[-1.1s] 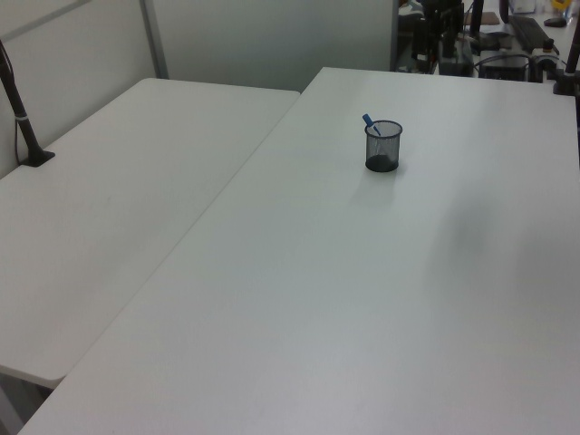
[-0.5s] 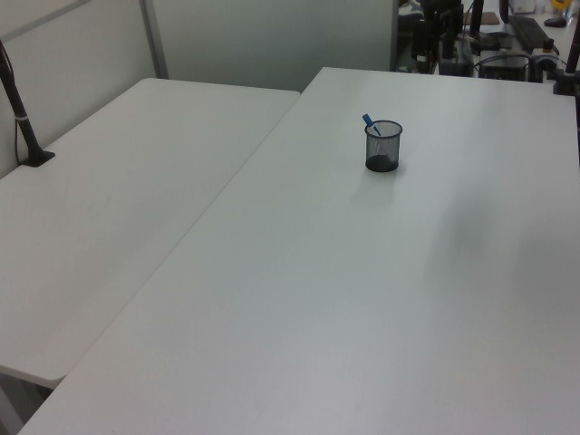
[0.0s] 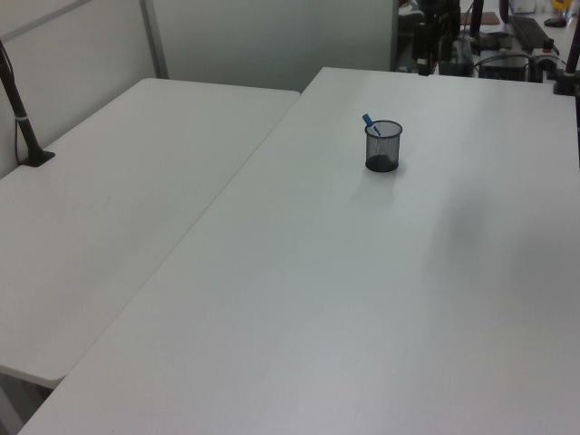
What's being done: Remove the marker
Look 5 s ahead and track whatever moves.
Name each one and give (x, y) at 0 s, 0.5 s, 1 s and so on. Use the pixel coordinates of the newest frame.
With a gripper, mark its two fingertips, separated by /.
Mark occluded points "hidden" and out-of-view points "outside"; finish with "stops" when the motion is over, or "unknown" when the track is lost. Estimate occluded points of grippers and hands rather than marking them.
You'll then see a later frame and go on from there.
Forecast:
blue and white marker: (378, 140) (378, 140) (378, 140) (378, 140) (378, 140) (378, 140) (379, 140) (376, 131) (368, 88) (361, 131) (373, 189)
gripper: (444, 62)/(424, 75) (425, 65)/(406, 79) (385, 75)/(365, 88) (367, 91)/(347, 105) (373, 91)/(355, 105) (375, 108)/(362, 122) (370, 120)/(364, 126) (366, 117)/(363, 121) (359, 67)/(355, 69) (365, 104)/(361, 107) (376, 178)/(373, 183)

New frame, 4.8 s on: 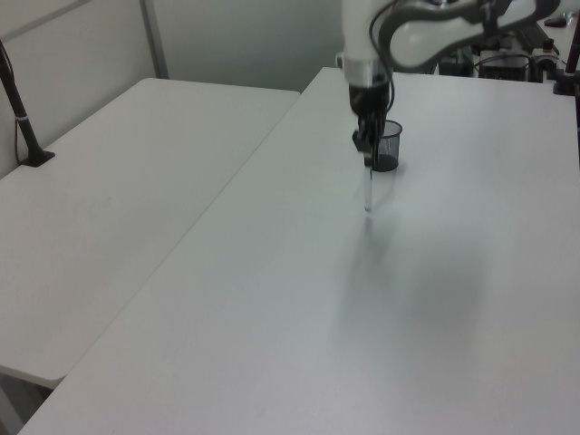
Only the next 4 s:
blue and white marker: (368, 183) (379, 195) (403, 207) (422, 214) (416, 222) (408, 229) stops
gripper: (373, 162)/(370, 166) (384, 182)/(382, 186) (406, 190)/(403, 194) (423, 198)/(421, 202) (413, 198)/(409, 205) (385, 196)/(378, 210) (383, 138)/(367, 162) (426, 84)/(407, 104) unknown

